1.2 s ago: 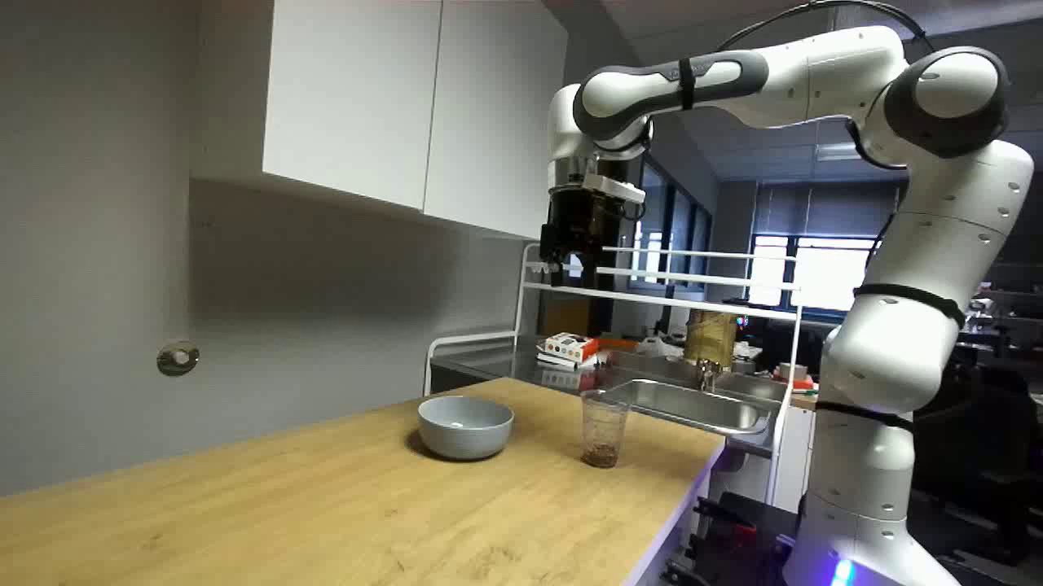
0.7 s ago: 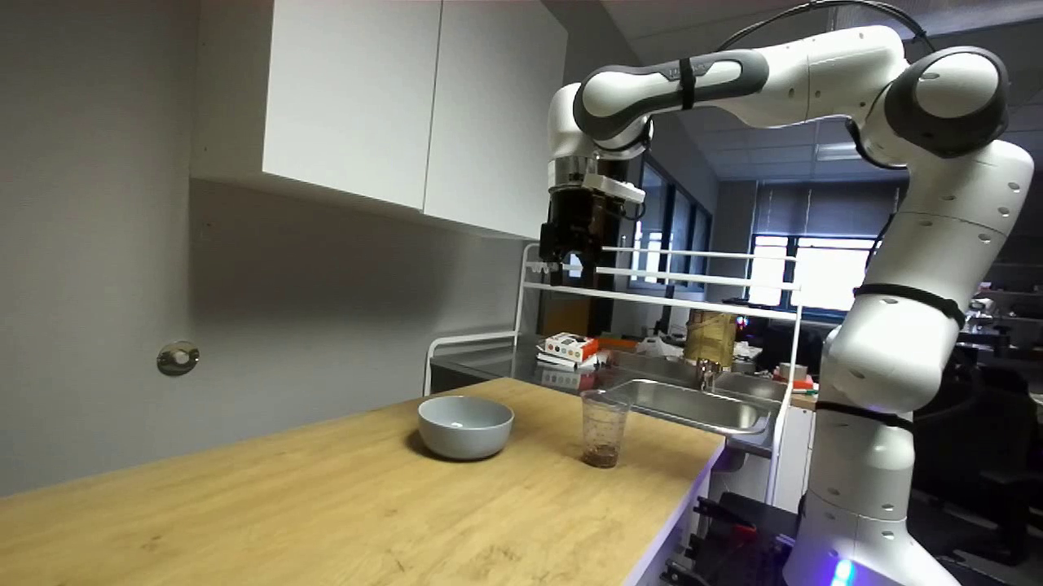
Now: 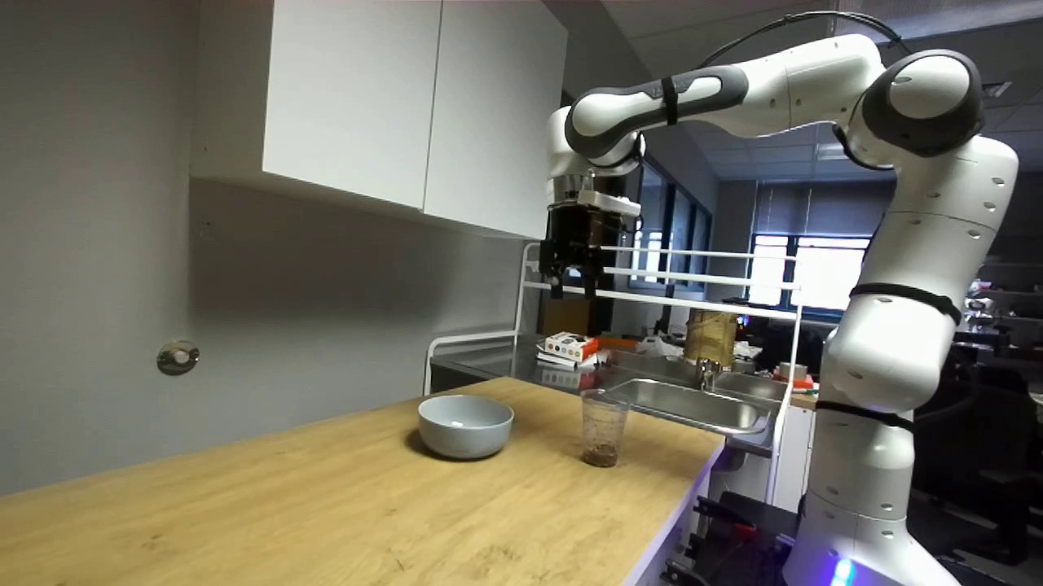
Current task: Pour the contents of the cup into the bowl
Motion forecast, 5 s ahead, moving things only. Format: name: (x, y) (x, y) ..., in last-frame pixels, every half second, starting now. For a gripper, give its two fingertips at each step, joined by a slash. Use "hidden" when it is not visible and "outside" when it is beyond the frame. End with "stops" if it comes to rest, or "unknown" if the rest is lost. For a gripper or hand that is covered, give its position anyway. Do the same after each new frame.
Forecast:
clear plastic cup: (603, 430) (603, 430) (603, 430) (603, 430) (603, 430) (603, 430) (603, 430) (603, 430) (604, 430) (605, 427) (591, 400)
gripper: (589, 300)/(559, 300) (599, 338)/(563, 334) (617, 374)/(575, 364) (635, 417)/(587, 405) (644, 435)/(593, 421) (634, 405)/(585, 385) (635, 399)/(588, 381) (648, 413)/(600, 400) (646, 436)/(611, 429) (631, 437)/(624, 436) (618, 410)/(615, 409)

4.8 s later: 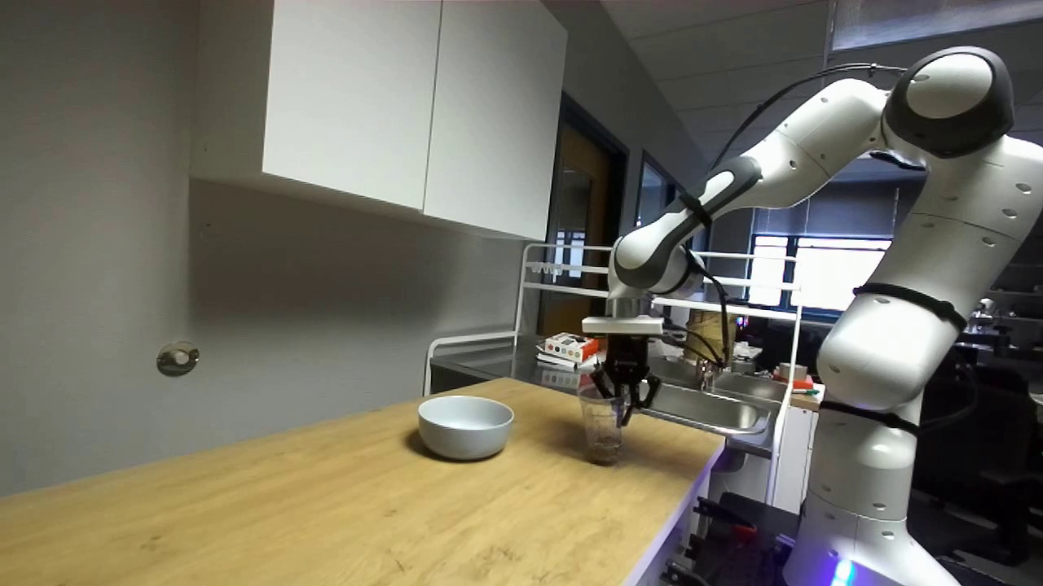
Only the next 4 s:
clear plastic cup: (603, 423) (574, 366) (537, 341) (518, 337) (512, 338) (506, 338) (501, 337) (497, 334) (494, 332)
gripper: (625, 426)/(622, 426) (602, 372)/(598, 372) (560, 333)/(557, 333) (529, 348)/(526, 348) (528, 345)/(525, 345) (533, 339)/(531, 339) (529, 318)/(527, 318) (527, 311)/(525, 311) (526, 304)/(524, 304)

